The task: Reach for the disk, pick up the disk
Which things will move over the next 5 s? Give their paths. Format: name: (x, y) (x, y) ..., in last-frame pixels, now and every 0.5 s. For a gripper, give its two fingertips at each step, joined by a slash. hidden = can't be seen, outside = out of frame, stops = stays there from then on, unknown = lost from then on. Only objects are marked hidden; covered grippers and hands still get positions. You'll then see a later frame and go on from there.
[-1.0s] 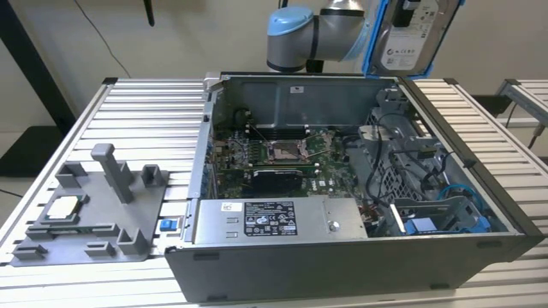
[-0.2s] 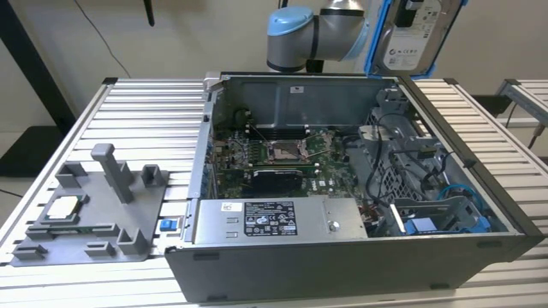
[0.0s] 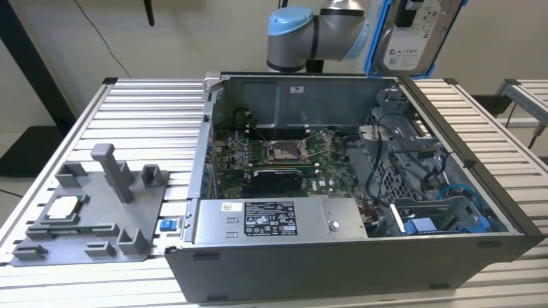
hard disk in blue caddy: (414, 28) (414, 28) (415, 30) (419, 32) (423, 36) (428, 40) (433, 44) (440, 49) (449, 55) (458, 63) (466, 73)
gripper: (396, 25)/(396, 25) (396, 25)/(396, 25) (397, 26)/(397, 26) (400, 28)/(400, 28) (404, 32)/(404, 32) (409, 36)/(409, 36) (413, 39)/(413, 39) (419, 44)/(419, 44) (426, 50)/(426, 50) (434, 57)/(434, 57) (443, 65)/(443, 65)

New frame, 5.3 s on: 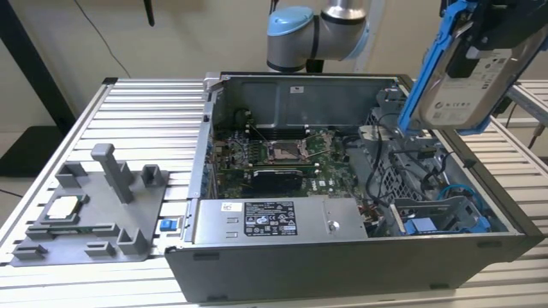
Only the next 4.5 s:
hard disk in blue caddy: (471, 80) (480, 93) (487, 106) (486, 116) (485, 127) (482, 137) (480, 148) (479, 156) (478, 161) (477, 167)
gripper: (449, 71)/(449, 71) (460, 83)/(460, 83) (469, 97)/(469, 97) (471, 108)/(471, 108) (468, 117)/(468, 117) (466, 126)/(466, 126) (465, 136)/(465, 136) (468, 150)/(468, 150) (466, 158)/(466, 158) (465, 159)/(465, 159)

